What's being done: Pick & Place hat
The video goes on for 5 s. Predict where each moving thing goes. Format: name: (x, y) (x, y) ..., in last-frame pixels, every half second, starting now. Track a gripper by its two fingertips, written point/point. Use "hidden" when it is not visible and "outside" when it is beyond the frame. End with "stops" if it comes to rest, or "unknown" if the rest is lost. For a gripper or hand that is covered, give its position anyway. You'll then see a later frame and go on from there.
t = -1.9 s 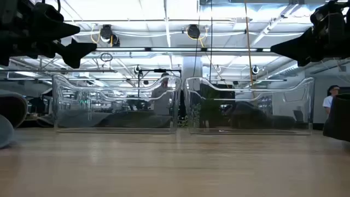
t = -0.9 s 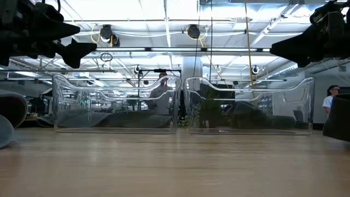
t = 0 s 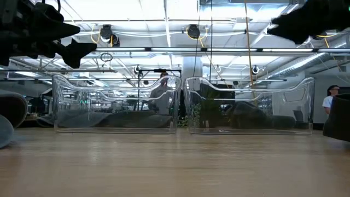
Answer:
robot's right gripper: (269, 19)/(266, 29) outside/(256, 2) outside outside outside outside outside outside outside outside outside

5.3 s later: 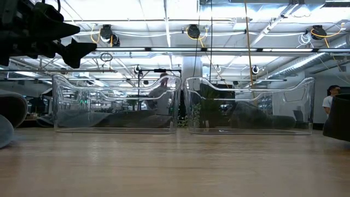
dark olive baseball cap: (339, 118) (339, 121) (340, 124) (330, 107) (312, 75) (291, 41) (262, 23) (225, 14) (204, 8) (191, 3) hidden
robot's left gripper: (97, 46)/(80, 30) (97, 46)/(80, 30) (97, 46)/(80, 30) (97, 46)/(80, 30) (97, 46)/(80, 30) (97, 46)/(80, 30) (97, 46)/(80, 30) (97, 46)/(80, 30) (97, 43)/(81, 23) (99, 32)/(84, 5) (98, 22)/outside

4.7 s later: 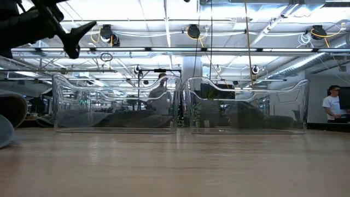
robot's left gripper: (97, 21)/outside (99, 8)/outside outside outside outside outside outside outside outside outside outside

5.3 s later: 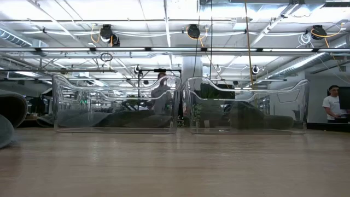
dark olive baseball cap: hidden hidden hidden hidden hidden (229, 2) (252, 14) (261, 24) (263, 46) (266, 65) (271, 80)
robot's right gripper: outside outside outside outside outside outside outside outside (245, 22)/(245, 22) (246, 39)/(246, 39) (251, 55)/(251, 55)

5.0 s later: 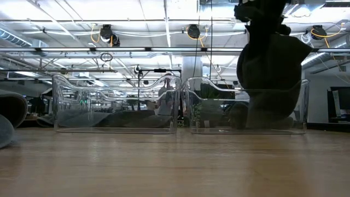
dark olive baseball cap: (271, 80) (275, 84) (278, 85) stops
robot's right gripper: (251, 55)/(251, 55) (259, 58)/(261, 59) (258, 44)/(265, 50) (260, 29)/(267, 39) (259, 26)/(269, 37) (269, 39)/(284, 48) (277, 76)/(295, 84) (281, 100)/(301, 109) (276, 109)/(293, 121) (271, 105)/(283, 116) (276, 113)/(281, 116)

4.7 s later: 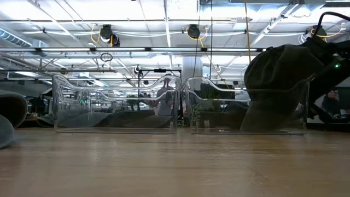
dark bundled socks: (254, 117) (250, 115) (247, 113) (245, 95) (244, 50) (236, 12) (220, 2) hidden hidden hidden hidden
robot's right gripper: (272, 108)/(284, 117) (276, 112)/(277, 112) (269, 98)/(269, 98) (265, 70)/(265, 70) (264, 34)/(264, 34) outside outside outside outside outside outside

